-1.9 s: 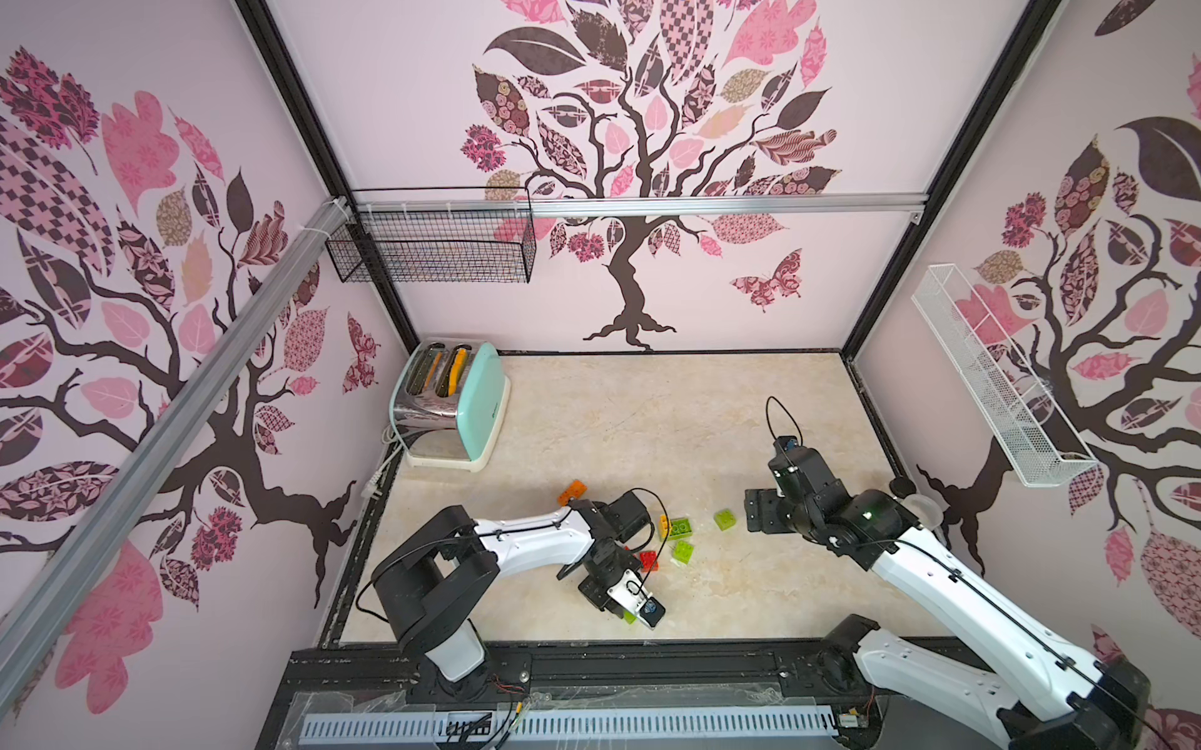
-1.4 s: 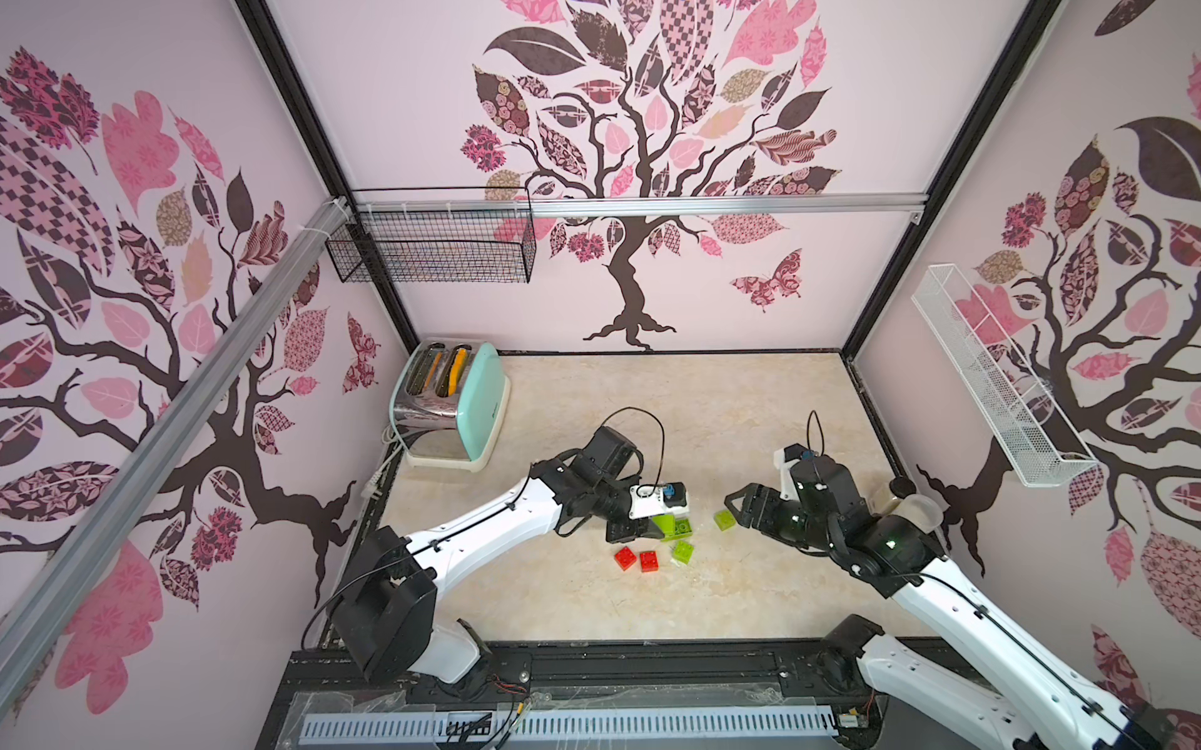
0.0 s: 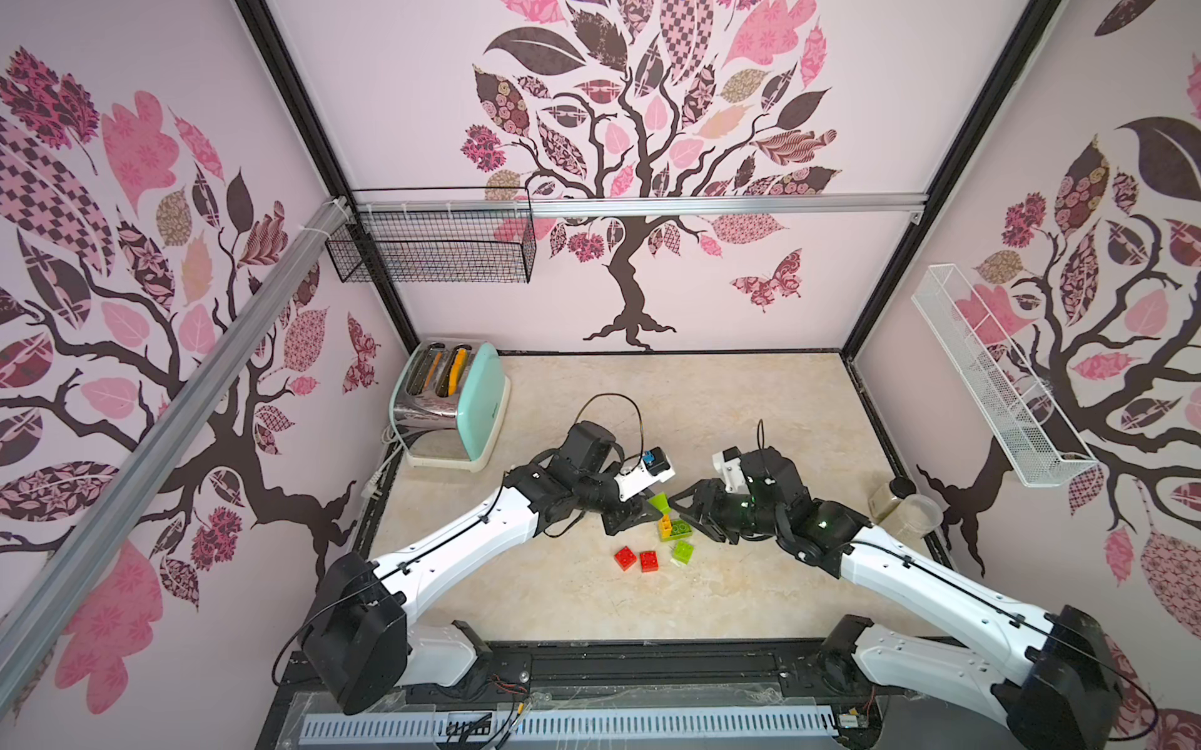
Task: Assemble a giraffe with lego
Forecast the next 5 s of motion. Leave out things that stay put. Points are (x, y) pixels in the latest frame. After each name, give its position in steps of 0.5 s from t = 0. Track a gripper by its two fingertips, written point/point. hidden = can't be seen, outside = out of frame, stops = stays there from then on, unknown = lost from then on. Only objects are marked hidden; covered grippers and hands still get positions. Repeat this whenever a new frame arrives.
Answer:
robot's left gripper: (654, 499)/(660, 516) (653, 508)/(659, 524) (652, 507)/(658, 522) (649, 502)/(658, 528) (604, 467)/(626, 506) stops
robot's right gripper: (667, 502)/(679, 514) (665, 489)/(675, 502) (655, 506)/(662, 515) (656, 515)/(659, 518) (684, 510)/(689, 511) (690, 521)/(696, 521) (686, 520)/(692, 521) (687, 518)/(693, 518) (686, 520)/(692, 521) (691, 526)/(697, 526) (692, 530)/(699, 530)

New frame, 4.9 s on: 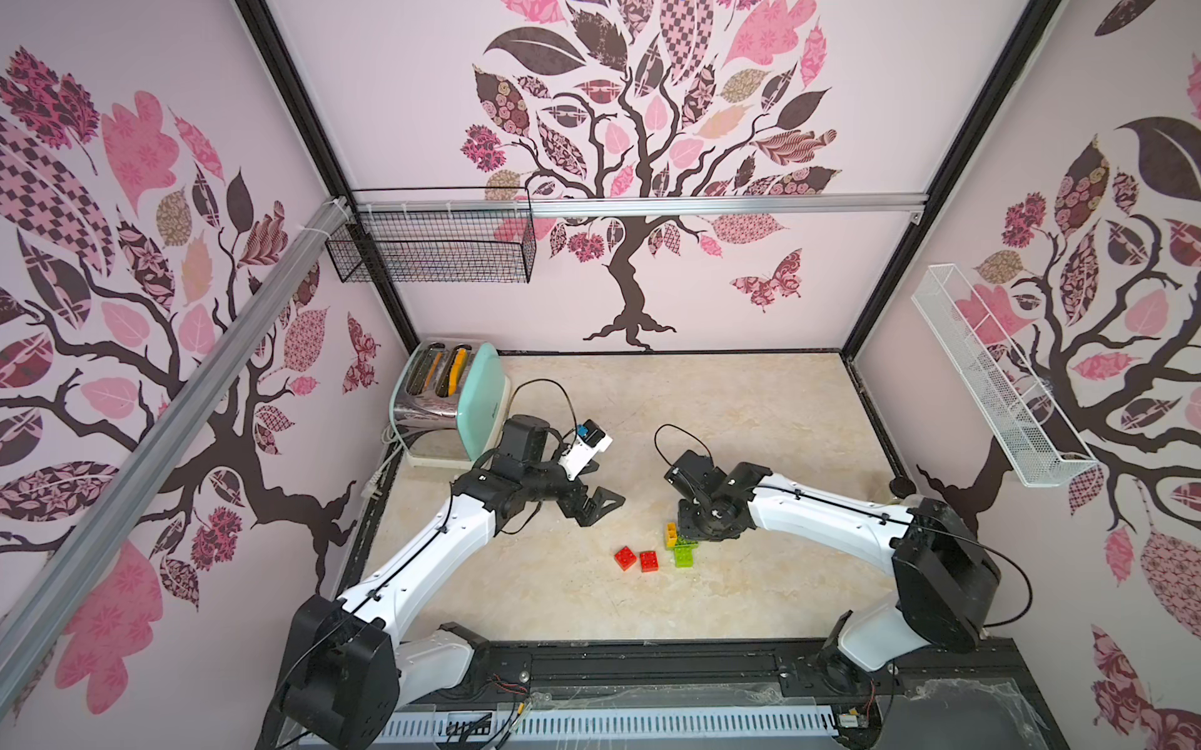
robot's right gripper: (692, 529)/(699, 529) (689, 532)/(695, 532) (691, 531)/(697, 531) (694, 532)/(700, 532) (696, 533)/(702, 534) (698, 535)/(705, 536) (700, 559)/(706, 560) (694, 544)/(700, 545) (697, 521)/(703, 520) (707, 535)/(712, 532) (682, 542)/(687, 540)

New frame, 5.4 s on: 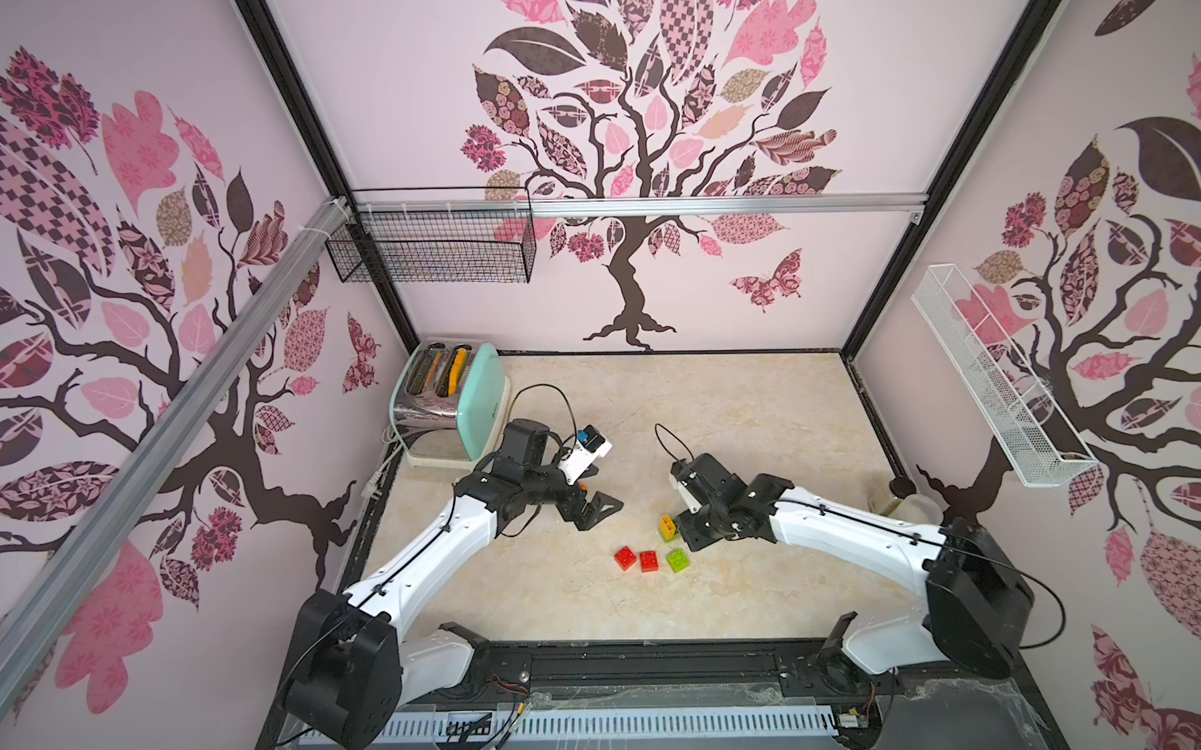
yellow and green lego assembly: (676, 527) (676, 527) (676, 527) (676, 527) (676, 527) (676, 527) (676, 527) (676, 527) (677, 531) (680, 537) (696, 553)
robot's right gripper: (685, 531)/(690, 528) (690, 515)/(695, 512) (684, 514)/(689, 511) (686, 518)/(692, 515) (686, 516)/(691, 514) (687, 518)/(693, 515) (687, 520)/(692, 518) (685, 522)/(691, 520) (687, 527)/(693, 526) (693, 529)/(699, 528) (711, 542)/(717, 541)

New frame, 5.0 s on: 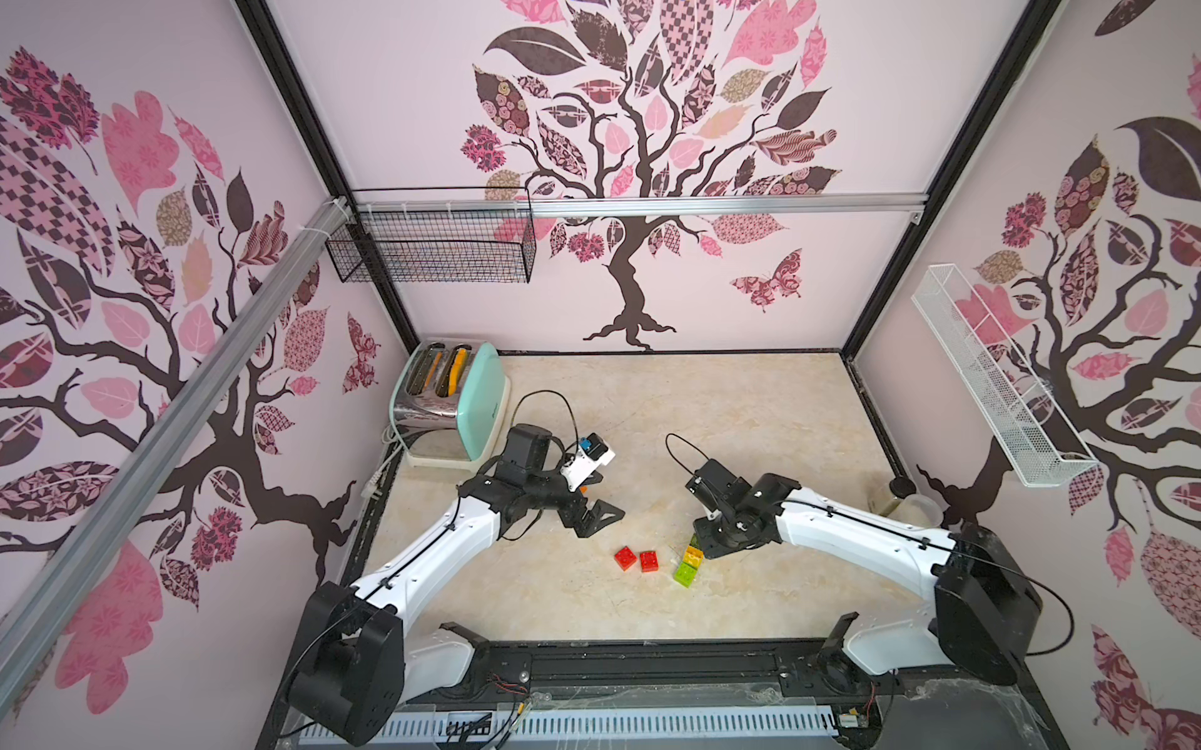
yellow and green lego assembly: (696, 553) (689, 549) (678, 539) (673, 531) stops
robot's right gripper: (709, 543)/(715, 541) (720, 566)/(726, 565) (680, 552)/(686, 552) (684, 534)/(690, 533) (691, 522)/(696, 520) stops

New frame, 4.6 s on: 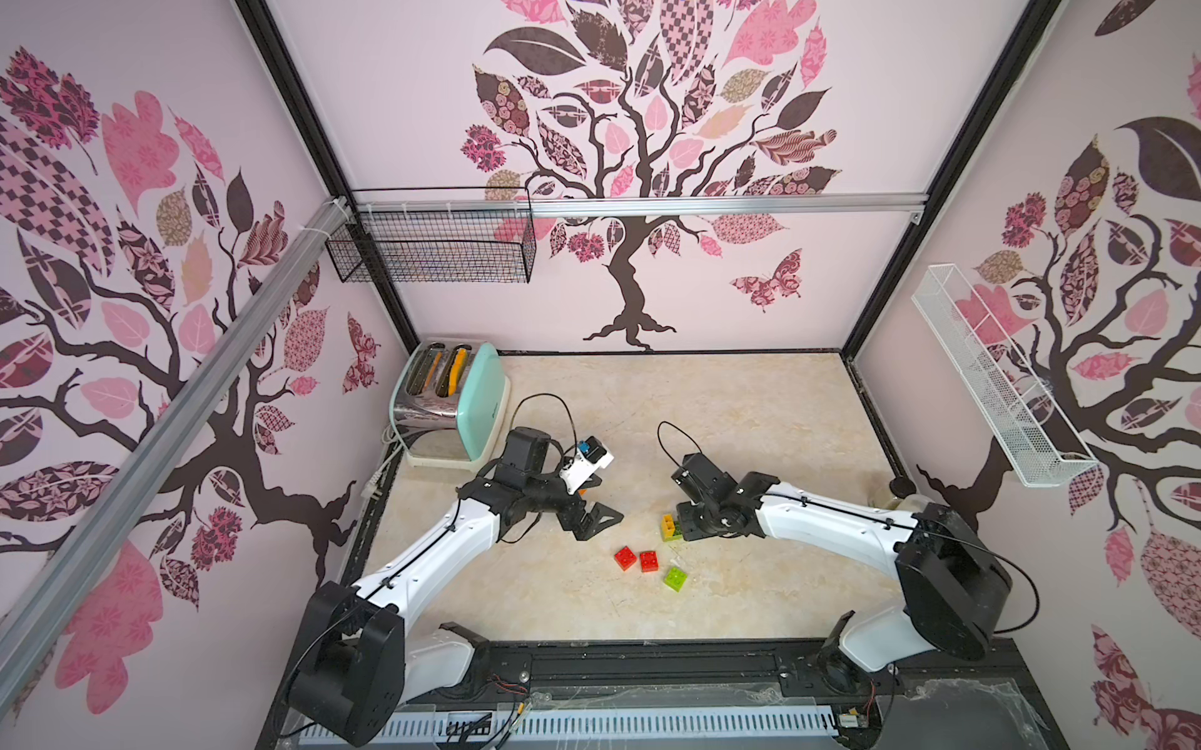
lime green lego brick: hidden hidden hidden hidden (681, 427) (669, 413) (658, 405) (655, 409) (641, 441) (624, 482) (615, 508)
yellow and green lego assembly: (676, 527) (676, 523) (672, 511) (676, 502) (679, 412) (671, 396) (662, 386) (661, 390) (652, 431) (642, 483) (637, 515)
robot's left gripper: (600, 481)/(621, 517) (600, 481)/(621, 517) (600, 481)/(621, 517) (594, 474)/(618, 509) (586, 391)/(609, 418) (616, 368)/(628, 397) (644, 373)/(648, 397) (646, 382)/(648, 394) (626, 378)/(630, 392) (620, 472)/(616, 487) (641, 501)/(632, 513)
robot's right gripper: (690, 523)/(695, 521) (689, 521)/(696, 521) (686, 515)/(692, 515) (692, 508)/(698, 509) (691, 424)/(694, 428) (677, 390)/(676, 395) (668, 404)/(667, 410) (666, 408)/(665, 414) (695, 432)/(695, 453) (737, 498)/(763, 510) (739, 514)/(772, 523)

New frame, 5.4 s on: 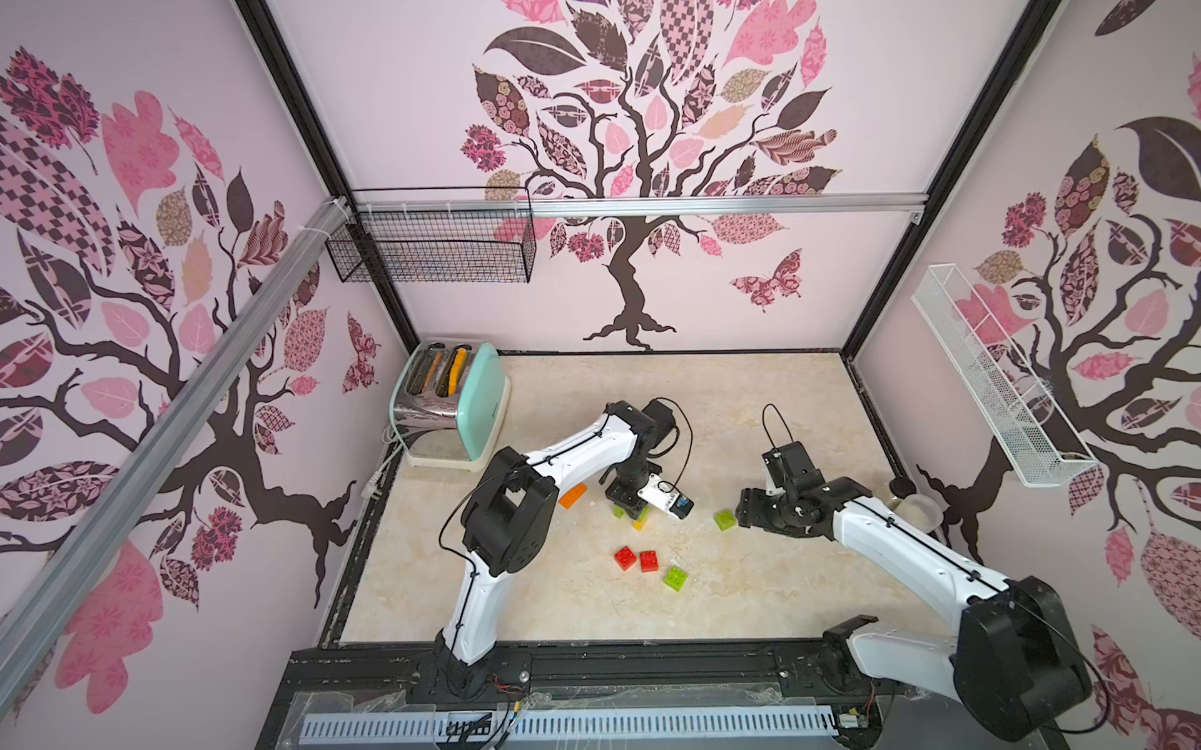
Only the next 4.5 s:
robot's left gripper: (641, 503)/(633, 515) (649, 492)/(624, 529) (605, 480)/(599, 535) (570, 494)/(591, 536) (571, 493)/(594, 532) (563, 486)/(589, 523) stops
robot's right gripper: (736, 512)/(769, 520) (720, 509)/(752, 510) (714, 508)/(741, 506) (716, 523)/(735, 519) (720, 522)/(731, 520) (666, 487)/(677, 481) (643, 515)/(652, 506) (636, 506)/(643, 496) stops

